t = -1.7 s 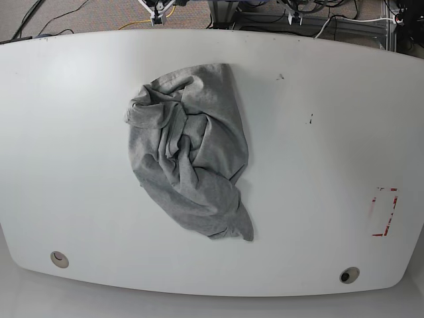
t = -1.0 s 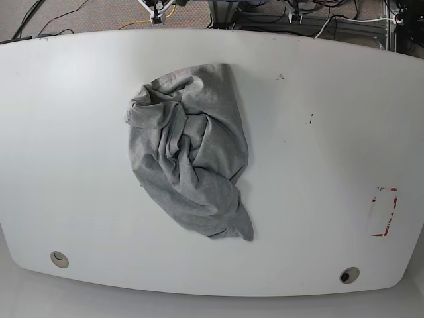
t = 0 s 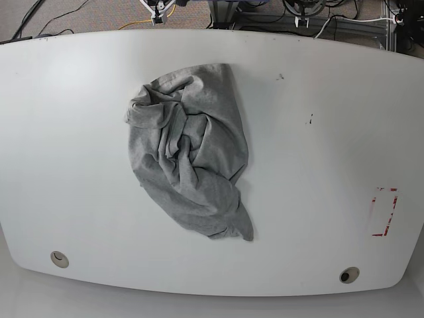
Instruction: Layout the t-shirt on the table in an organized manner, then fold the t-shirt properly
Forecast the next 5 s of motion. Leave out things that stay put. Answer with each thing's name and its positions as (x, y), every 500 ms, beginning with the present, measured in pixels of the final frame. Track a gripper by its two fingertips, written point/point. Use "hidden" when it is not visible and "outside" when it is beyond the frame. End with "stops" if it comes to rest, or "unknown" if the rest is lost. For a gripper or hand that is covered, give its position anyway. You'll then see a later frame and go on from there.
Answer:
robot's left gripper: (299, 8)/(292, 7) (299, 12)/(293, 12) (306, 8)/(300, 7) (318, 6)/(312, 5) (324, 0)/outside (338, 6)/(331, 5) (348, 11)/(340, 11) (357, 49)/(349, 49) (354, 84)/(340, 83) (344, 109)/(319, 105) (302, 100)/(277, 91)
robot's right gripper: (175, 2)/(167, 2) (172, 6)/(163, 6) (168, 7)/(159, 7) (163, 3)/(154, 3) outside outside (147, 11)/(135, 14) (143, 38)/(131, 41) (153, 73)/(133, 77) (164, 97)/(123, 106) (152, 119)/(125, 124)

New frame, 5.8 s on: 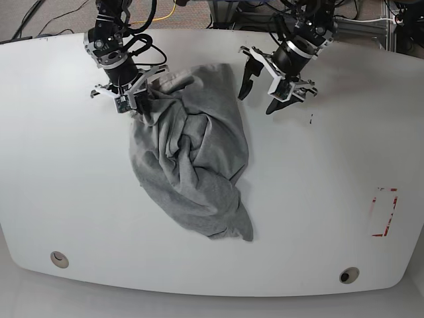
grey t-shirt: (191, 150) (191, 150) (192, 150) (195, 148) (198, 146) (201, 144) (212, 124) (213, 112) (214, 113) (220, 128) (233, 133)
robot's left gripper: (268, 117)/(245, 105) (256, 135)/(234, 126) (257, 129)/(235, 123) (255, 136)/(234, 133) (227, 140)/(225, 139) (247, 132)/(246, 132) (277, 107)/(276, 106) (291, 80)/(290, 80) (323, 115)/(322, 115) (335, 144)/(334, 144) (340, 145)/(339, 145)
robot's right gripper: (144, 114)/(143, 114) (144, 117)/(143, 117) (145, 115)/(144, 116) (145, 115)/(143, 116) (144, 115)/(142, 115) (118, 129)/(117, 129) (97, 139)/(96, 140) (87, 134)/(85, 134) (82, 154)/(80, 154) (81, 160)/(78, 160) (90, 158)/(54, 156)

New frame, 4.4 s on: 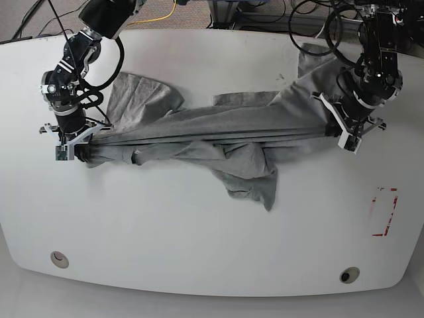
grey t-shirt: (217, 127) (232, 133) (235, 133) (238, 132) (238, 132) stops
robot's left gripper: (332, 139)/(331, 139) (339, 143)/(338, 143) (345, 152)/(322, 141) (367, 158)/(340, 149) (380, 152)/(354, 146) (373, 126)/(347, 119) (361, 113)/(336, 106) (348, 93)/(324, 87) (371, 75)/(347, 73) (365, 60)/(343, 59) (356, 70)/(336, 70)
robot's right gripper: (81, 160)/(80, 160) (91, 162)/(55, 159) (116, 133)/(82, 136) (140, 151)/(105, 156) (148, 168)/(116, 172) (156, 167)/(128, 173) (152, 167)/(137, 170) (147, 168)/(145, 169) stops

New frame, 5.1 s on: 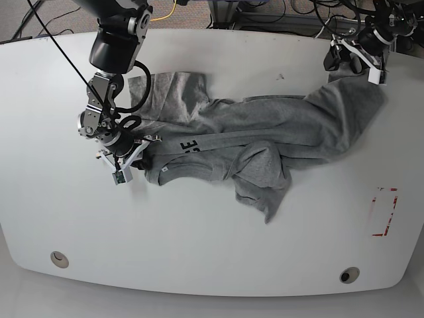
grey t-shirt: (242, 131) (242, 131) (242, 131) (235, 133) (228, 136) (231, 150) (251, 180) (258, 206) (258, 227) (257, 248) (218, 195)
robot's left gripper: (350, 73)/(329, 71) (336, 72)/(328, 71) (339, 74)/(338, 74) (349, 84)/(349, 84) (364, 109)/(363, 109) (409, 160)/(408, 160) outside outside outside outside (398, 212)/(397, 211)
robot's right gripper: (147, 166)/(146, 167) (146, 166)/(145, 166) (146, 166)/(144, 166) (138, 161)/(136, 161) (127, 163)/(125, 163) (97, 187)/(95, 188) (75, 220)/(73, 220) (59, 283)/(57, 283) outside (33, 286)/(31, 287) (60, 191)/(58, 191)

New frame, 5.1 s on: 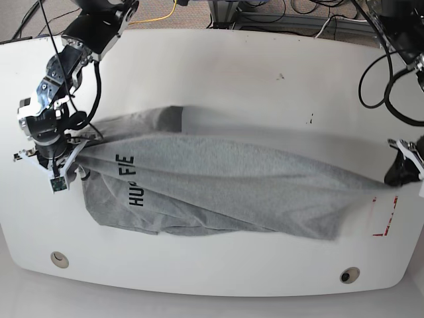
grey t-shirt: (209, 180) (213, 147) stops
robot's left gripper: (388, 186)/(388, 186) (372, 119)/(371, 119) (370, 140)/(369, 139) (375, 138)/(374, 138) (376, 138)/(375, 138) (376, 138)/(375, 138) (369, 137)/(368, 136) stops
robot's right gripper: (64, 173)/(62, 173) (85, 122)/(84, 123) (101, 147)/(99, 147) (109, 153)/(87, 158) (112, 118)/(79, 124) (108, 95)/(76, 96) (105, 118)/(72, 120) (100, 123)/(67, 125) (91, 93)/(61, 90) (120, 95)/(89, 96) (131, 99)/(101, 101)

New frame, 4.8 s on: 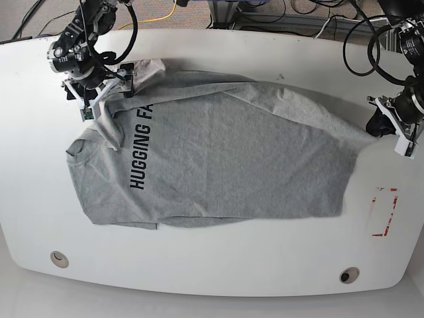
grey t-shirt: (213, 148) (213, 148) (213, 148) (209, 150) (206, 152) (203, 178) (222, 224) (230, 270) (228, 279) (192, 231) (194, 169)
robot's left gripper: (369, 140)/(368, 139) (370, 140)/(369, 139) (370, 140)/(369, 139) (370, 140)/(369, 139) (371, 141)/(370, 141) (386, 210)/(385, 210) (391, 301)/(390, 300) outside outside (384, 275)/(383, 275) (364, 145)/(363, 145)
robot's right gripper: (128, 97)/(97, 99) (126, 100)/(95, 102) (130, 96)/(100, 97) (126, 100)/(107, 101) (106, 102)/(104, 102) (92, 140)/(90, 140) (68, 221)/(66, 221) (45, 307)/(43, 307) outside (35, 210)/(33, 210) (79, 110)/(77, 111)

